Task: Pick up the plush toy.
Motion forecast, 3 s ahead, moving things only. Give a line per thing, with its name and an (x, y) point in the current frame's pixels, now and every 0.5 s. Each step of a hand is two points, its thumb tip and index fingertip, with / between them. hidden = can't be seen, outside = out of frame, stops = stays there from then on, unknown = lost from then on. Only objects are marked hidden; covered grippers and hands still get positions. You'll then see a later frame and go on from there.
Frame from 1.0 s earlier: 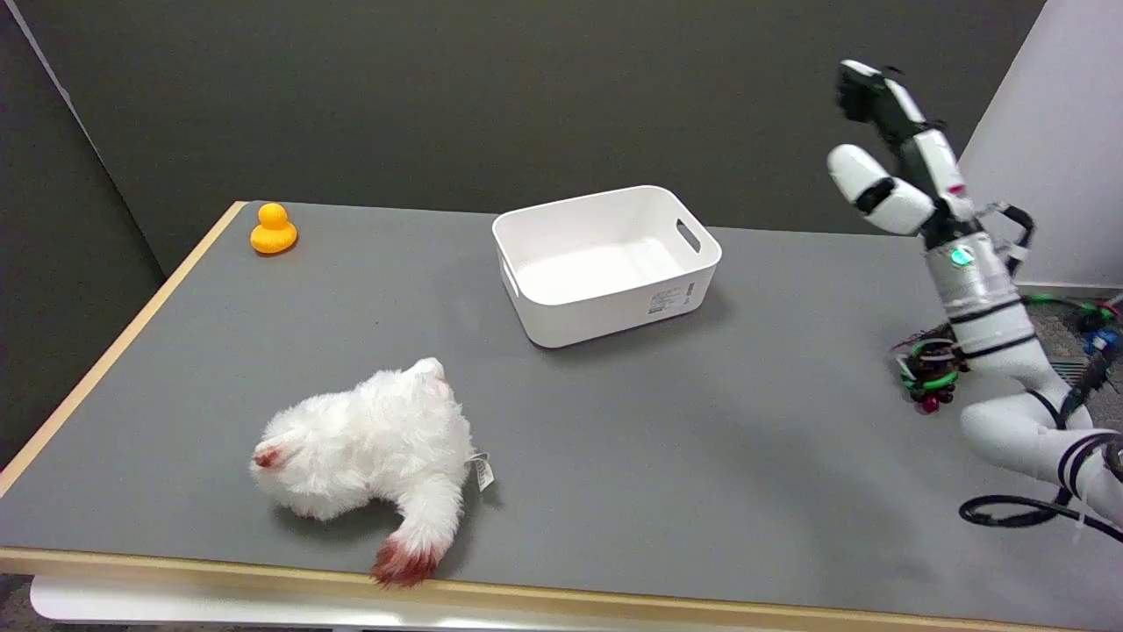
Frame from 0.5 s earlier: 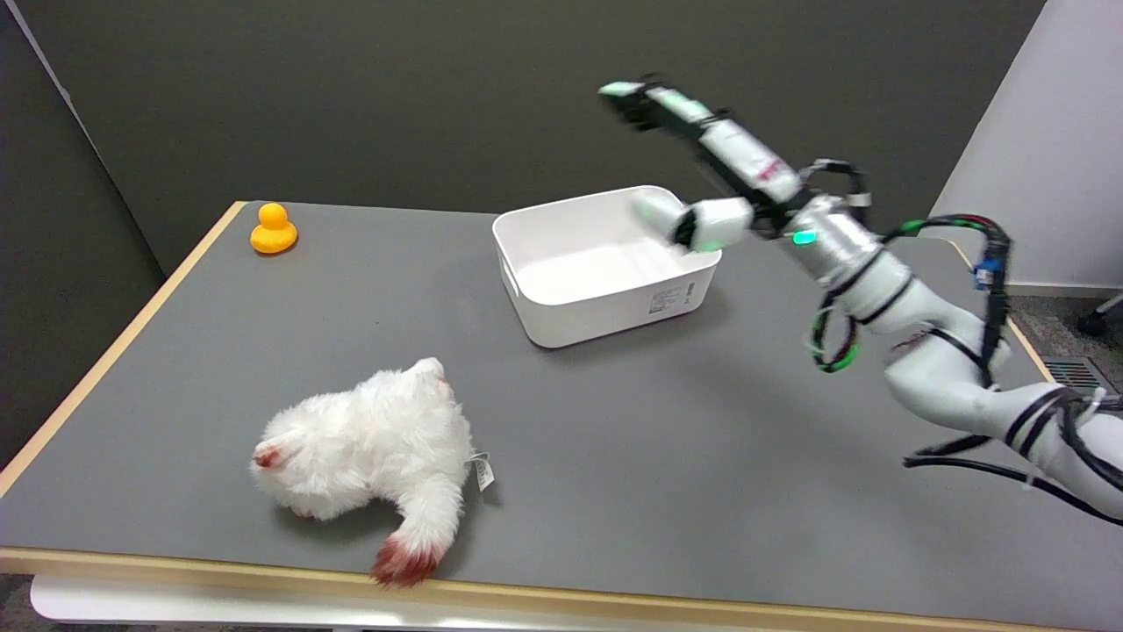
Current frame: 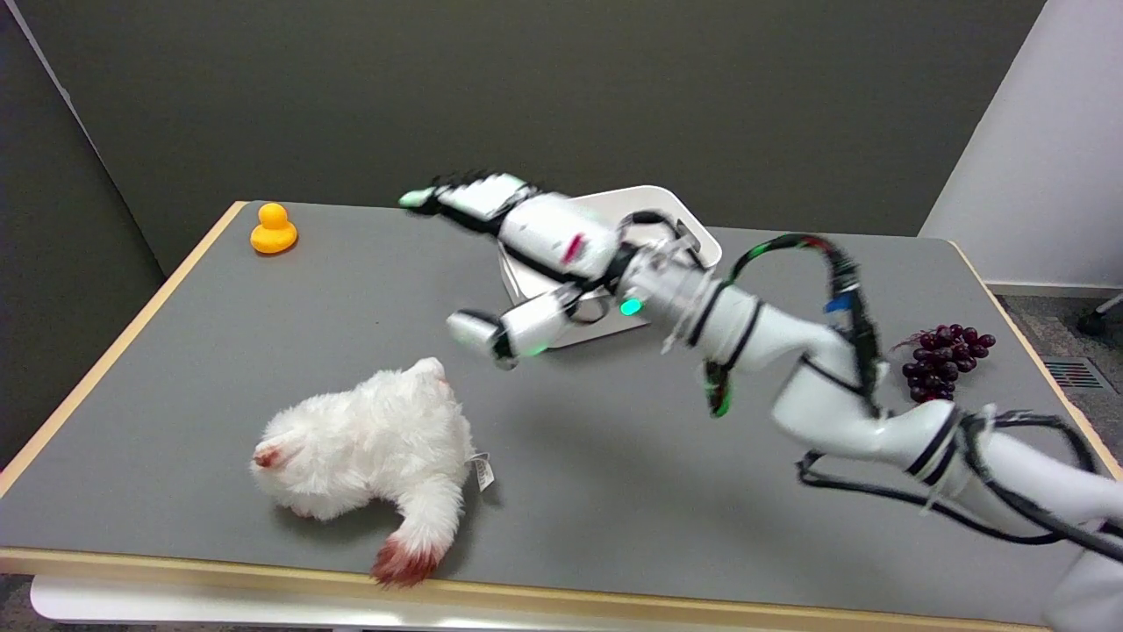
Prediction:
white plush toy: (374, 456) (374, 456) (374, 456) (379, 456) (405, 448) (420, 427) (402, 363)
white robot hand: (451, 321)/(402, 202) (360, 404)/(312, 290) (339, 448)/(304, 341) (372, 463)/(353, 369) (401, 459)/(391, 371) (415, 446)/(415, 357) (400, 390)/(397, 288)

